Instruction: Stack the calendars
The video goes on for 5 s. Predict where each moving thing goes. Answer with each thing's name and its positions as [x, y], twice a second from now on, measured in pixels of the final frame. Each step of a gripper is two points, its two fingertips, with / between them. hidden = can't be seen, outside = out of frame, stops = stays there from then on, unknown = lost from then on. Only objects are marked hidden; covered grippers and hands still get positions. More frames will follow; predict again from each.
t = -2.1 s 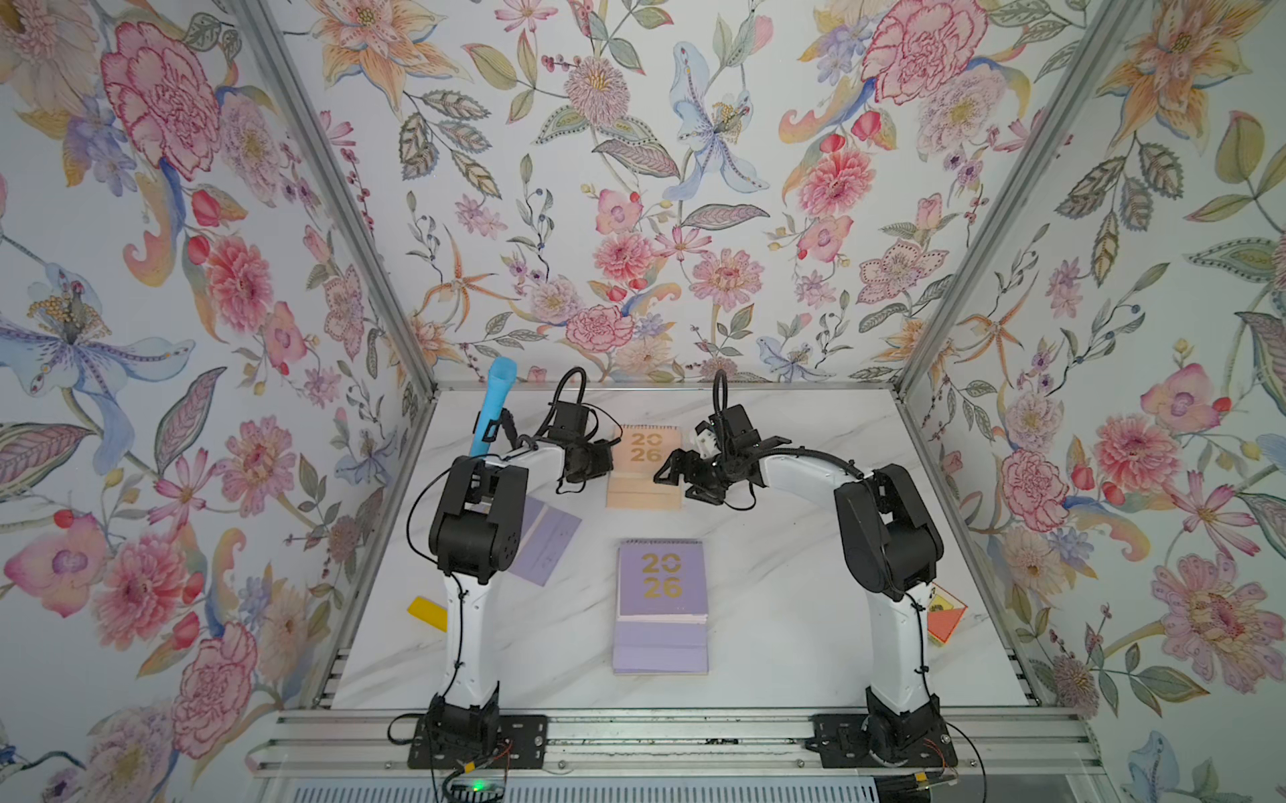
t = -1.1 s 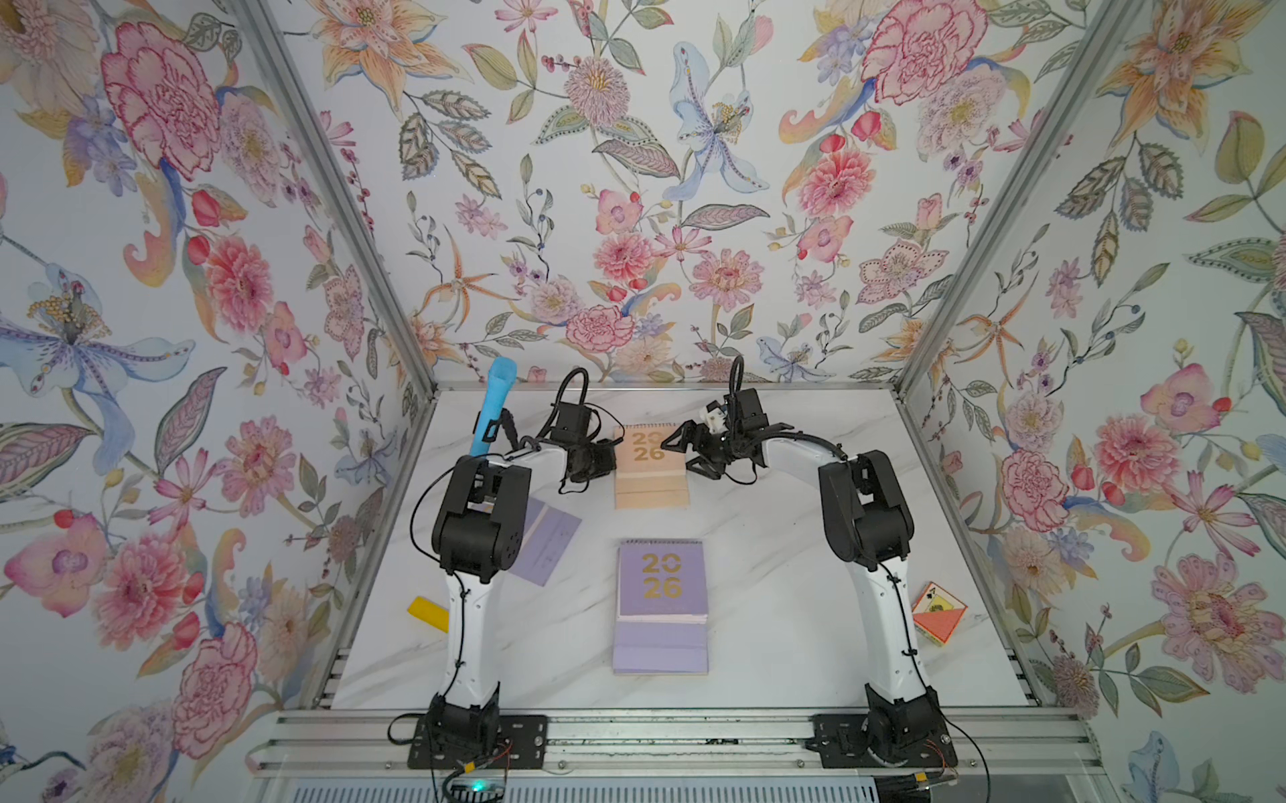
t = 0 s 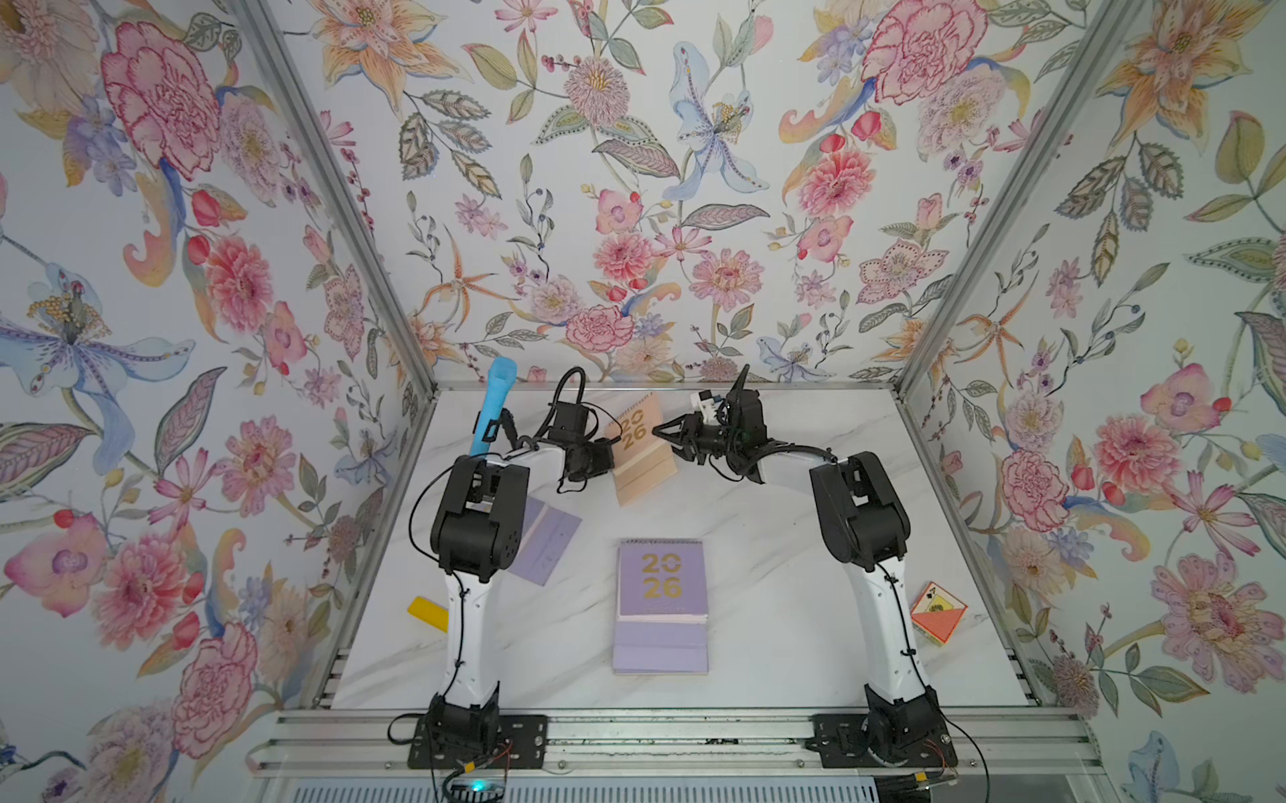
peach 2026 calendar: [641, 450] [645, 453] [658, 469] [680, 519] [683, 576] [672, 592] [664, 590] [662, 595] stops
robot's left gripper: [611, 462]/[612, 462] [610, 464]/[610, 464] [605, 466]/[606, 466] [613, 497]/[614, 497] [617, 545]/[618, 545] [613, 555]/[614, 555] [615, 560]/[616, 559] [616, 560]/[618, 560] [616, 560]/[618, 560] [615, 559]/[617, 558] [548, 538]/[549, 538]
robot's right gripper: [652, 430]/[656, 439] [660, 443]/[662, 446] [681, 452]/[683, 454] [702, 513]/[704, 515] [710, 582]/[712, 583] [697, 584]/[699, 586] [688, 584]/[690, 586] [685, 589]/[692, 595] [694, 590]/[705, 598] [708, 580]/[719, 589] [712, 541]/[726, 552]

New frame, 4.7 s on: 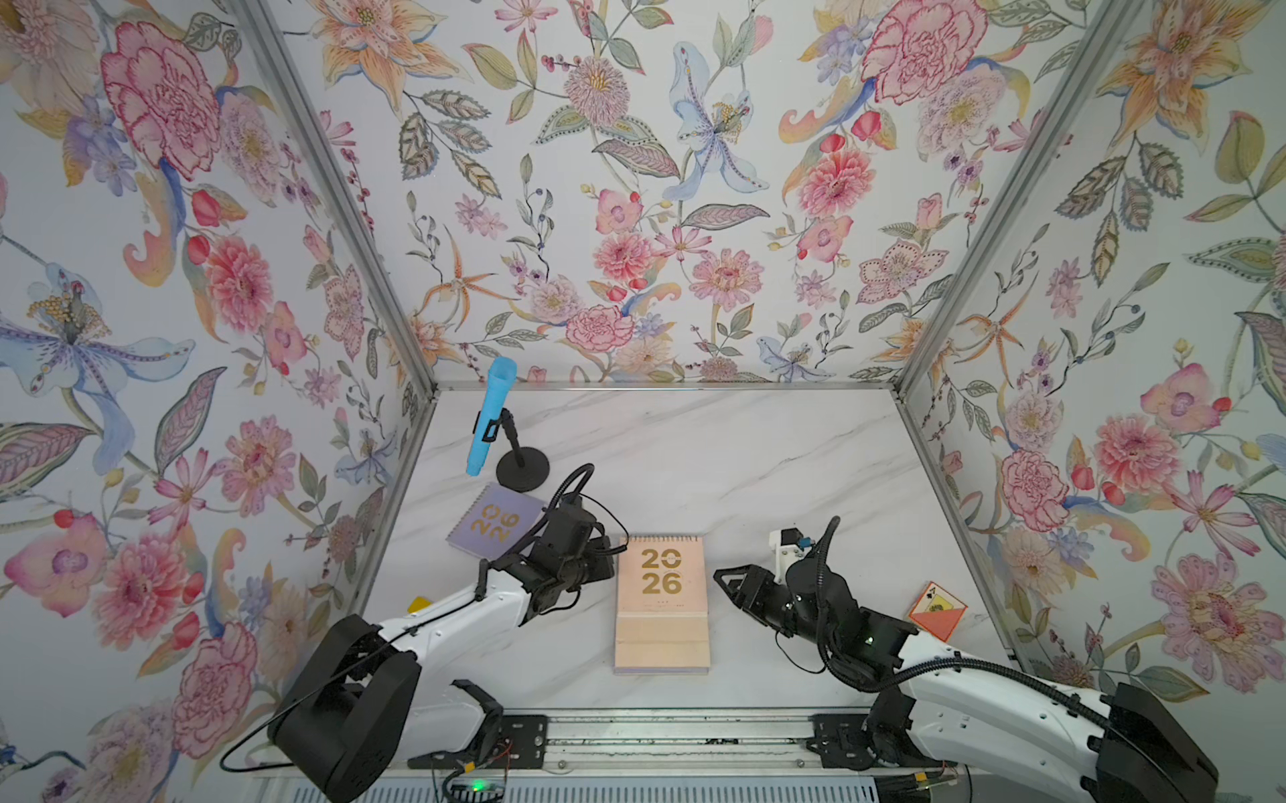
purple 2026 calendar: [514, 534] [514, 534] [514, 534] [514, 534] [514, 534] [530, 535] [549, 537] [567, 538] stops
robot's left gripper: [606, 554]/[607, 554] [496, 534]/[497, 533] [419, 544]/[420, 543] [421, 537]/[421, 536] [438, 530]/[439, 529] [468, 522]/[468, 521] [499, 525]/[500, 524] [506, 515]/[506, 515] [497, 529]/[497, 528] [520, 565]/[521, 564] [524, 564]/[525, 563]
robot's right gripper: [716, 574]/[729, 584] [698, 517]/[714, 528] [673, 479]/[690, 491] [665, 474]/[681, 487] [665, 474]/[682, 487] [661, 476]/[679, 489] [646, 476]/[664, 490] [637, 474]/[656, 488] [621, 471]/[641, 485] stops

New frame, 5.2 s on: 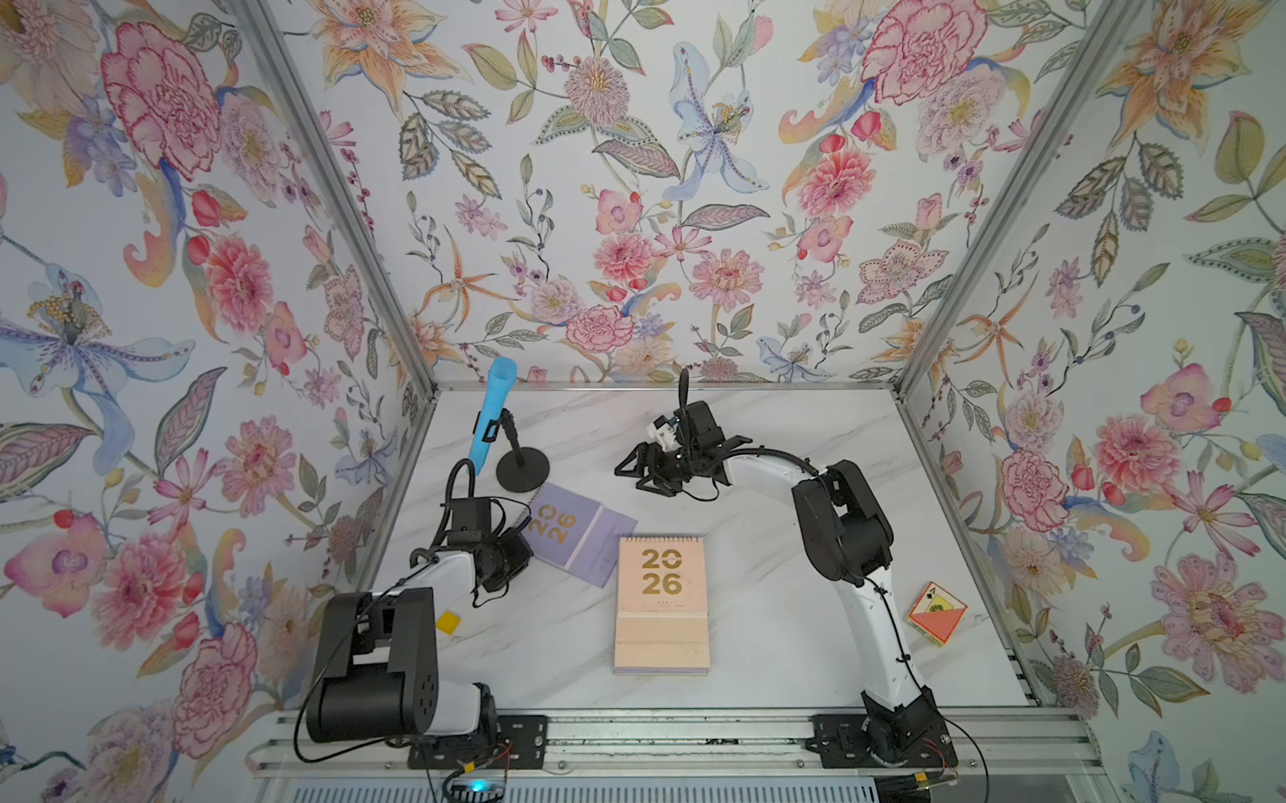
purple 2026 calendar: [575, 534] [595, 514] [617, 500] [619, 488] [621, 482] [637, 454] [661, 470] [667, 538] [669, 590] [663, 592] [659, 594]
robot's left gripper: [528, 557]/[529, 556] [544, 524]/[545, 523] [570, 499]/[571, 498] [577, 487]/[578, 486] [580, 485]/[581, 485] [577, 457]/[577, 457] [583, 467]/[584, 466] [603, 515]/[604, 514] [613, 546]/[614, 546] [614, 555]/[615, 555] [614, 558]/[615, 558]
robot's right gripper: [615, 471]/[635, 485] [618, 477]/[638, 491] [633, 473]/[651, 488] [632, 468]/[646, 482] [637, 471]/[639, 473] [655, 443]/[658, 446] [688, 461]/[690, 463] [698, 543]/[701, 545] [692, 581]/[694, 583] stops

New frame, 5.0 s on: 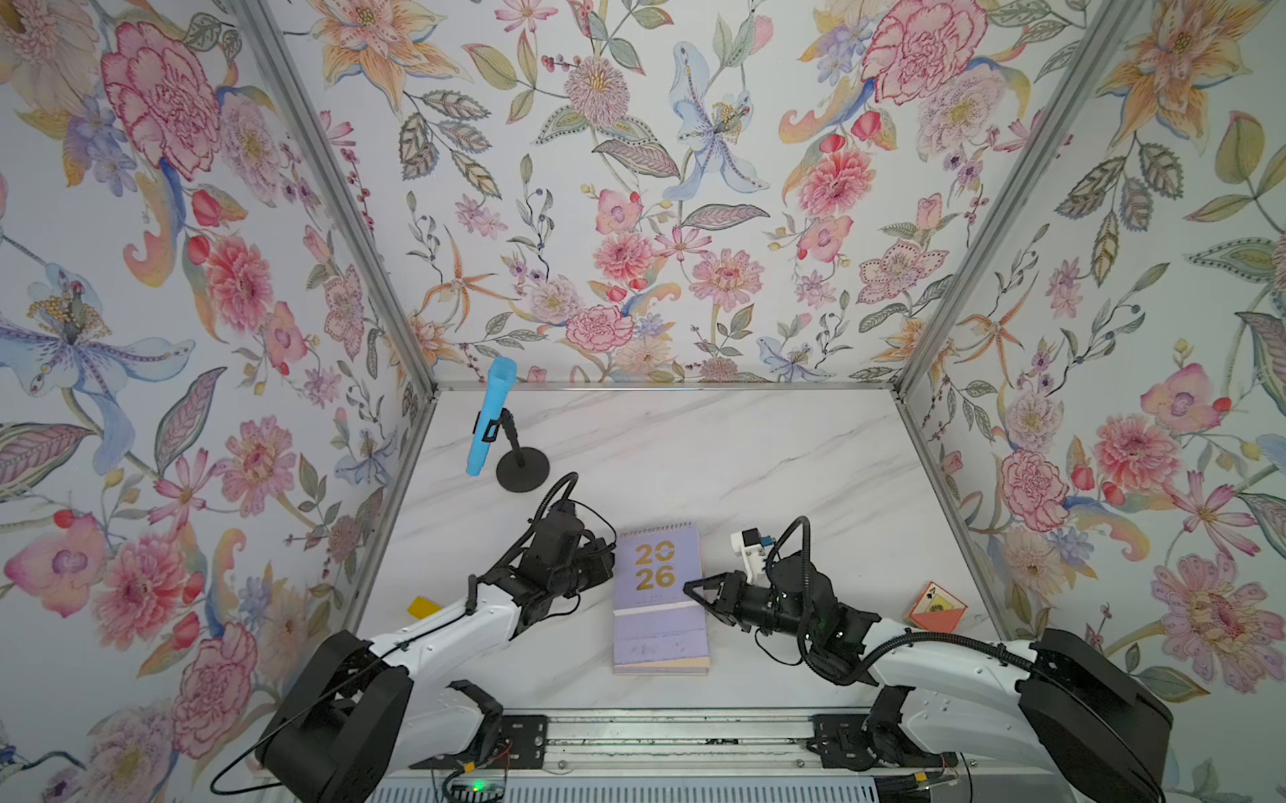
robot's left gripper: [614, 558]/[615, 558] [614, 558]/[615, 558] [614, 558]/[615, 558] [612, 560]/[613, 560] [611, 565]/[612, 564] [617, 564]/[618, 564] [587, 541]/[609, 533] [505, 488]/[554, 473] [453, 498]/[510, 490] stops
robot's right gripper: [685, 587]/[687, 589] [687, 590]/[691, 594] [691, 593]/[697, 599] [696, 593]/[703, 600] [708, 586]/[717, 594] [716, 583]/[724, 592] [740, 568]/[754, 583] [777, 523]/[804, 551] [818, 511]/[862, 526] [850, 501]/[902, 516] [835, 511]/[887, 520]

